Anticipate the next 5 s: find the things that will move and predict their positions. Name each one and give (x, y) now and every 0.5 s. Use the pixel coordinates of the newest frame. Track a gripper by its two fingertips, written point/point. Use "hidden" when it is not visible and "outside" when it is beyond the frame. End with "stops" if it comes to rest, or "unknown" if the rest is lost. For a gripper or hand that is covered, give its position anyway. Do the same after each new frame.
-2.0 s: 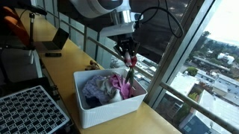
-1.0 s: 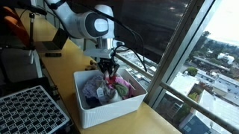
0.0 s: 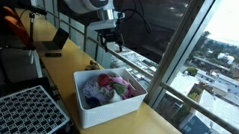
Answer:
brown plush animal: (93, 67) (93, 67) (93, 67) (93, 67) (93, 67) (93, 67) (92, 67) (92, 67) (96, 61) (109, 57) (119, 69)
gripper: (121, 51)/(108, 52) (113, 47)/(101, 47) (106, 49)/(95, 48) (104, 61)/(94, 60) (102, 66)/(93, 65) (98, 71)/(89, 69) (96, 72)/(90, 71) (95, 73)/(94, 73) (98, 64)/(97, 63) (114, 52)/(112, 52) (131, 75)/(129, 74)

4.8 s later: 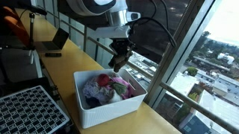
brown plush animal: (120, 60) (119, 82) (108, 84) (99, 85) (98, 84) (83, 91) stops
gripper: (126, 61)/(125, 61) (128, 87)/(126, 87) (112, 83)/(110, 83) (104, 86)/(99, 84) (111, 81)/(97, 78) (113, 59)/(98, 59) (101, 55)/(88, 56) (102, 61)/(90, 62) (110, 63)/(99, 64) (115, 65)/(106, 66) (117, 71)/(107, 71)

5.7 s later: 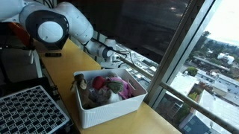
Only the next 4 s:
red radish plush with green leaves: (107, 84) (107, 84) (107, 84) (107, 84) (107, 84) (103, 91) (102, 92) (102, 91) (102, 90)
small grey-white cloth item: hidden hidden (109, 66) (121, 58) (120, 74) (107, 91) (107, 92) (109, 90) (112, 88)
gripper: (113, 77)/(105, 76) (109, 78)/(106, 78) (107, 69)/(106, 69) (120, 57)/(119, 57) (120, 76)/(120, 76) (105, 93)/(104, 92) (110, 91)/(103, 87) (112, 63)/(100, 58) (110, 58)/(99, 54)

